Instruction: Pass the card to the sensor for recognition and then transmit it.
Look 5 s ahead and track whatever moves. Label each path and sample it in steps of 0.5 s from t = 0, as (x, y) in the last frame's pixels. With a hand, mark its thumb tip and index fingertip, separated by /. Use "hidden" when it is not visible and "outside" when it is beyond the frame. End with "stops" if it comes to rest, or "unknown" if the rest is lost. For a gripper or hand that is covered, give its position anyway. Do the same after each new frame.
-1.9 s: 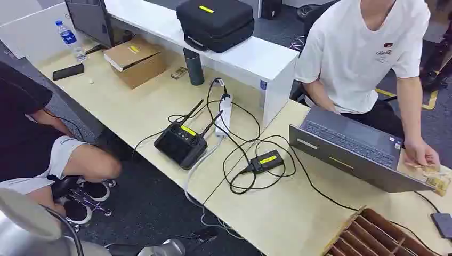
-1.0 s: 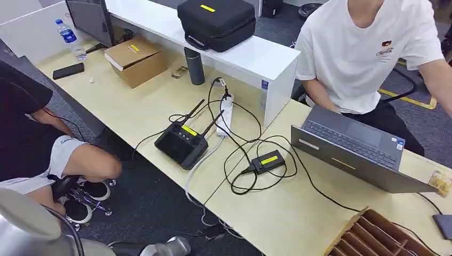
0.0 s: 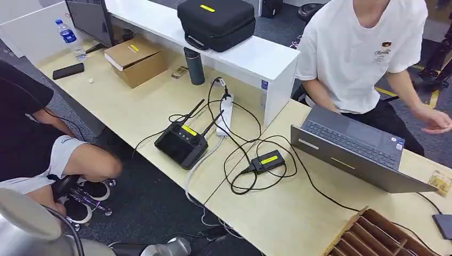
right hand of person in white: (424, 129)/(439, 133) (413, 131)/(430, 135) (402, 132)/(420, 137) (391, 133)/(410, 139) (396, 134)/(412, 138) (397, 132)/(413, 136) (398, 132)/(414, 135) (398, 132)/(414, 135) (397, 131)/(413, 135) (405, 131)/(422, 136) outside
left hand of person in white: (339, 111)/(336, 116) (342, 112)/(340, 117) (346, 113)/(344, 118) (349, 114)/(347, 120) stops

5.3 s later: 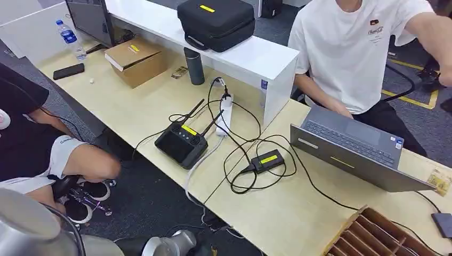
yellow card in clear sleeve: hidden (446, 74) (442, 91) (440, 148) (441, 179) stops
right hand of person in white: outside (438, 88)/(448, 80) (433, 106)/(445, 97) outside outside (432, 142)/(446, 148) (403, 134)/(414, 139) (374, 125)/(382, 131) (362, 121)/(368, 127) stops
left hand of person in white: (351, 115)/(350, 120) (351, 115)/(350, 120) (351, 115)/(350, 120) (353, 115)/(352, 121) (360, 117)/(362, 124) (371, 120)/(375, 128) (370, 119)/(374, 127) stops

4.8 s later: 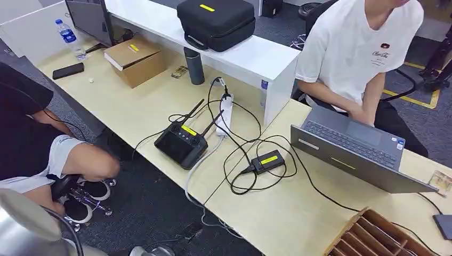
brown cardboard divider box: (378, 239) (378, 239) (378, 239) (378, 239) (378, 239) (378, 239) (378, 239) (378, 239) (377, 238) (373, 239) (369, 242)

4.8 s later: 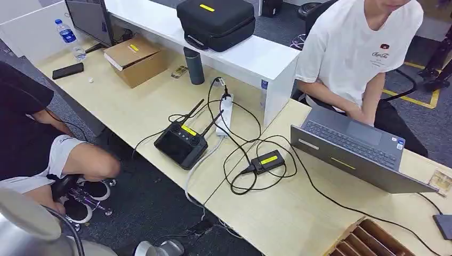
yellow card in clear sleeve: hidden hidden hidden (430, 248) hidden (448, 110) (440, 113) hidden hidden (447, 188) (444, 185)
right hand of person in white: (360, 120)/(367, 126) (360, 120)/(367, 126) (375, 128)/(385, 133) (390, 129)/(402, 135) (414, 131)/(430, 137) (426, 137)/(444, 137) (421, 118)/(427, 121) outside outside (434, 184)/(447, 195) (433, 179)/(447, 189)

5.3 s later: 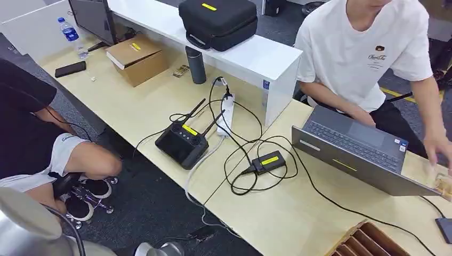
right hand of person in white: (433, 164)/(449, 165) (367, 103)/(374, 117) (357, 90)/(352, 101) (363, 70)/(358, 82) (360, 71)/(354, 84) (355, 76)/(347, 91) (353, 73)/(347, 88) (350, 69)/(347, 86) (352, 60)/(349, 75) (355, 51)/(349, 63) (358, 49)/(350, 58)
left hand of person in white: (371, 120)/(375, 128) (377, 105)/(384, 117) (376, 96)/(388, 103) (370, 71)/(382, 84) (367, 72)/(378, 83) (366, 78)/(374, 86) (364, 76)/(372, 84) (361, 75)/(370, 82) (363, 62)/(373, 70) (364, 51)/(376, 60) (367, 50)/(378, 58)

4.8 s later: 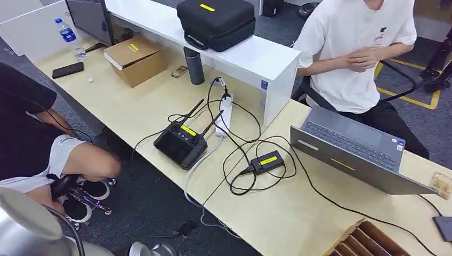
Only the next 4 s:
right hand of person in white: (356, 50)/(348, 61) (361, 49)/(352, 57) (365, 51)/(356, 61) (369, 44)/(361, 53) (373, 36)/(365, 45) (376, 38)/(368, 48) (378, 46)/(369, 59) (379, 42)/(370, 50) (378, 25)/(369, 24)
left hand of person in white: (367, 51)/(378, 59) (368, 50)/(379, 58) (369, 52)/(380, 60) (370, 41)/(382, 45) (372, 30)/(383, 30) (374, 32)/(385, 33) (376, 43)/(387, 47) (376, 40)/(386, 45) (373, 23)/(385, 25)

